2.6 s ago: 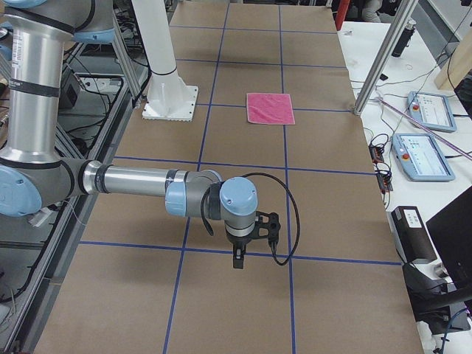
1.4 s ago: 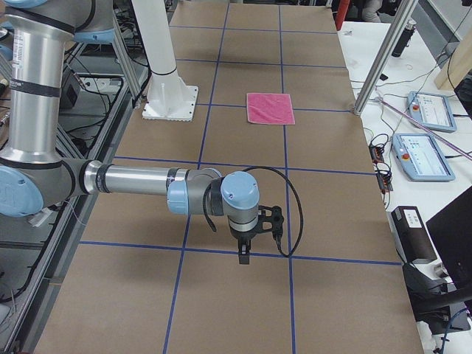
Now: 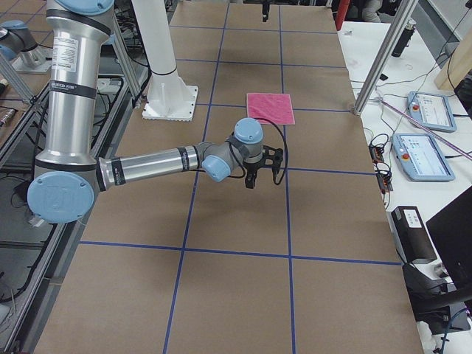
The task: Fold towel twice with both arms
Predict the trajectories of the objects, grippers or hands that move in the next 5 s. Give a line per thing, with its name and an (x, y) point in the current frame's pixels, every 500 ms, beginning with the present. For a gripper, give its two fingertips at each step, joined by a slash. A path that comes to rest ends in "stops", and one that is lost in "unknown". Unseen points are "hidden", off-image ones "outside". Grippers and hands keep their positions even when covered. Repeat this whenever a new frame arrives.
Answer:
robot's left gripper: (266, 18)/(264, 20) (264, 40)/(263, 44) (257, 56)/(259, 60) (254, 69)/(259, 73) (254, 74)/(260, 77) (254, 74)/(260, 77) (254, 74)/(260, 77) (253, 74)/(259, 77) (249, 77)/(255, 81) (249, 80)/(255, 83) (250, 82)/(258, 85)
robot's right gripper: (257, 165)/(253, 185) (260, 135)/(253, 153) (261, 116)/(252, 130) (259, 107)/(249, 119) (259, 109)/(248, 120) (254, 115)/(245, 123) (252, 116)/(247, 120) (251, 118)/(251, 118) (254, 113)/(254, 113) (256, 111)/(256, 111) (260, 110)/(260, 110)

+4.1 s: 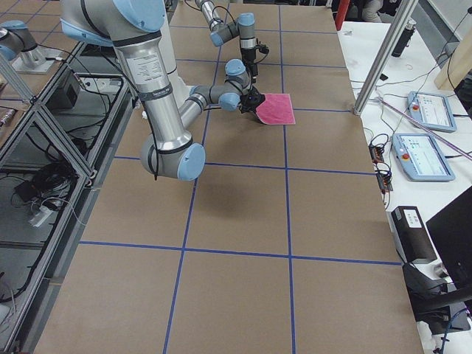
robot's left gripper: (248, 78)/(254, 82) (249, 80)/(256, 83) (250, 84)/(258, 87) (249, 89)/(258, 91) (245, 91)/(253, 94) (241, 94)/(249, 97) (238, 96)/(246, 99) (239, 97)/(247, 100) (246, 95)/(254, 98) (251, 93)/(259, 95) (252, 92)/(259, 94)
robot's right gripper: (255, 112)/(255, 112) (257, 111)/(257, 111) (262, 110)/(262, 110) (266, 109)/(266, 109) (268, 108)/(268, 108) (268, 108)/(268, 108) (269, 107)/(269, 107) (270, 103)/(270, 103) (269, 101)/(269, 101) (268, 104)/(268, 104) (268, 106)/(268, 106)

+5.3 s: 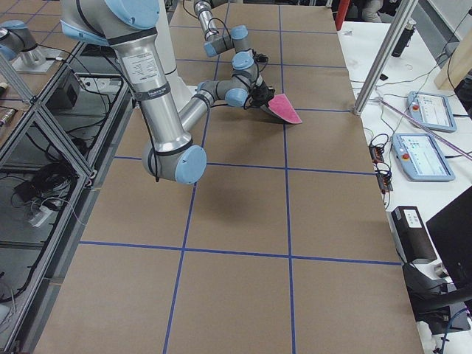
robot's left gripper: (252, 92)/(259, 93) (252, 91)/(258, 92) (251, 91)/(258, 92) (249, 92)/(257, 93) (249, 91)/(257, 92) (248, 91)/(256, 92) (246, 93)/(254, 94) (243, 95)/(248, 97) (242, 98)/(246, 100) (247, 97)/(251, 100) (252, 96)/(255, 98)
robot's right gripper: (268, 106)/(267, 106) (267, 106)/(267, 106) (267, 105)/(267, 106) (266, 105)/(266, 105) (266, 102)/(266, 102) (268, 100)/(268, 100) (274, 98)/(274, 98) stops

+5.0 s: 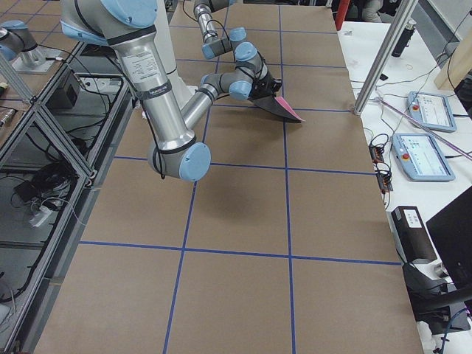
robot's left gripper: (252, 96)/(255, 98) (253, 96)/(255, 98) (253, 96)/(255, 97) (253, 96)/(254, 97) (253, 96)/(253, 96) (252, 92)/(252, 92) (251, 90)/(251, 90) (255, 85)/(255, 85) (255, 79)/(255, 79) (255, 78)/(255, 78) (260, 76)/(260, 76)
robot's right gripper: (275, 96)/(275, 96) (275, 96)/(275, 96) (275, 96)/(275, 96) (275, 96)/(275, 96) (275, 96)/(275, 96) (272, 99)/(272, 99) (258, 97)/(257, 97) (252, 96)/(252, 96) stops

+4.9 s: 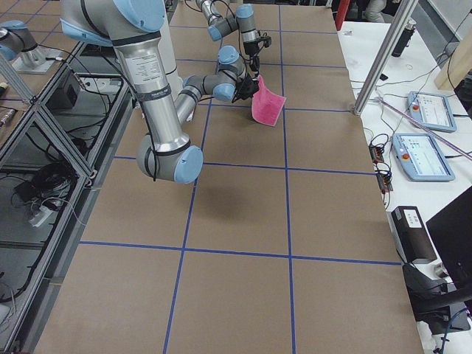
robot's left gripper: (258, 77)/(258, 77) (265, 80)/(265, 80) (272, 85)/(272, 85) (276, 87)/(276, 87) (279, 87)/(279, 87) (281, 87)/(281, 88) (285, 88)/(285, 90) (289, 80)/(289, 88) (285, 77)/(285, 83) (276, 73)/(277, 78) (274, 79)/(279, 81)
robot's right gripper: (251, 96)/(251, 96) (255, 100)/(255, 100) (257, 104)/(257, 104) (261, 106)/(261, 106) (264, 106)/(264, 106) (267, 109)/(267, 109) (270, 108)/(266, 111) (279, 101)/(265, 112) (280, 109)/(268, 121) (276, 118)/(268, 132) (275, 126)/(270, 141)

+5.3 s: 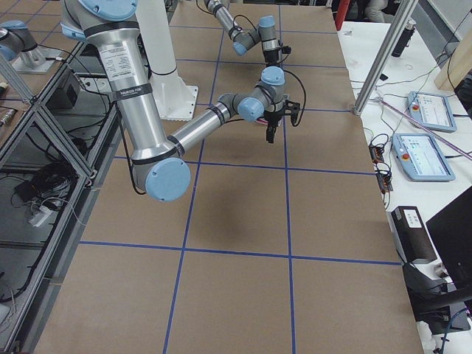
robot's left gripper: (274, 81)/(279, 82) (271, 85)/(276, 86) (269, 87)/(274, 89) stops

